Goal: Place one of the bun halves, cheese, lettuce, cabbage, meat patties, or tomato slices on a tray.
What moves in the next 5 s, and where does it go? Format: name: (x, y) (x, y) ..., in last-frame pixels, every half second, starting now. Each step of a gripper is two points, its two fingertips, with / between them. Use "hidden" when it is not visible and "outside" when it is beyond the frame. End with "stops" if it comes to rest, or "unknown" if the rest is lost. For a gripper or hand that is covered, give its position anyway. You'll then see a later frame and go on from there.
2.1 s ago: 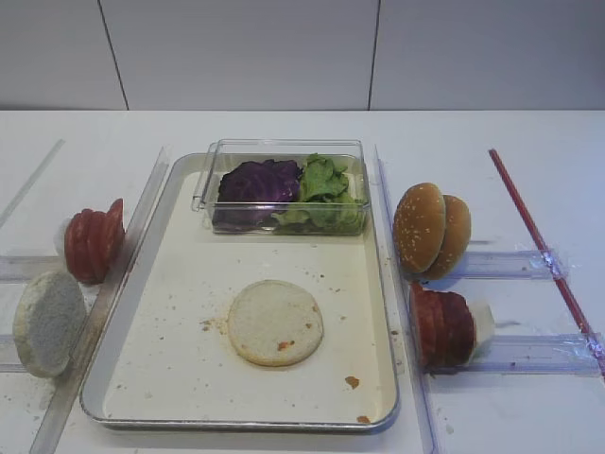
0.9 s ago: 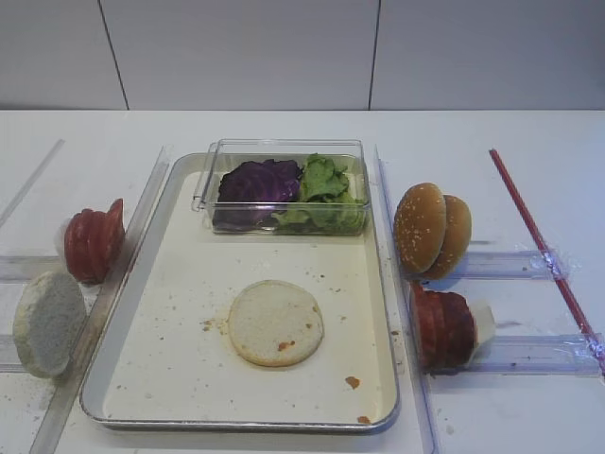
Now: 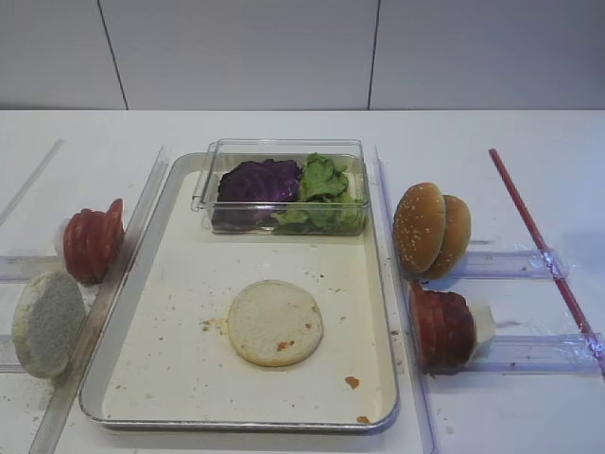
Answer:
black robot gripper: outside (399, 82)/(493, 86) (342, 104)/(425, 106) (309, 137)/(381, 136) (297, 167)/(362, 166) (298, 181)/(358, 179) (293, 178)/(351, 179) (294, 186)/(351, 185) (295, 194)/(351, 192) (299, 197)/(346, 197) (308, 197)/(339, 197)

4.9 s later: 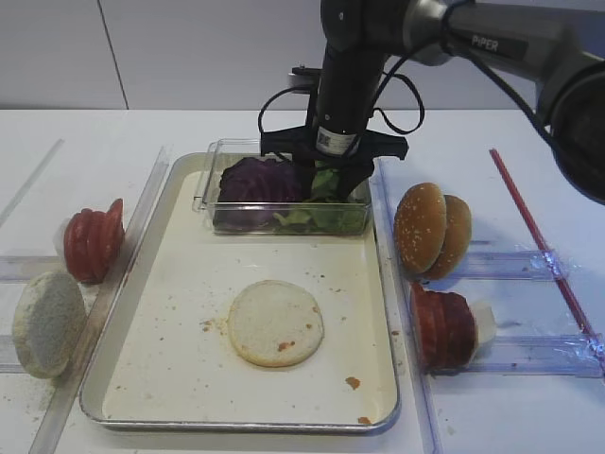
green lettuce leaf: (325, 187) (324, 187) (324, 172) (323, 143) (319, 111) (320, 123) (291, 227) (269, 276) (269, 291) (271, 305) (272, 311)
black robot gripper: (307, 198)/(340, 199) (314, 192)/(332, 191) (315, 166)/(327, 164) (312, 130)/(324, 128) (306, 94)/(321, 92) (307, 105)/(324, 103) (277, 209)/(293, 208) (255, 259)/(271, 258) (258, 280)/(272, 277) (264, 298)/(277, 295) (247, 304)/(301, 293)

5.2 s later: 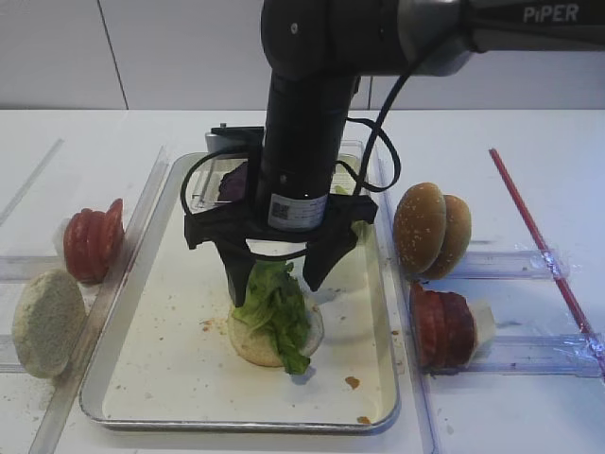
black robot gripper: (238, 305)/(313, 290) (236, 285)/(320, 269) (245, 243)/(333, 231) (319, 181)/(409, 176) (427, 165)/(521, 165) outside outside outside outside outside outside

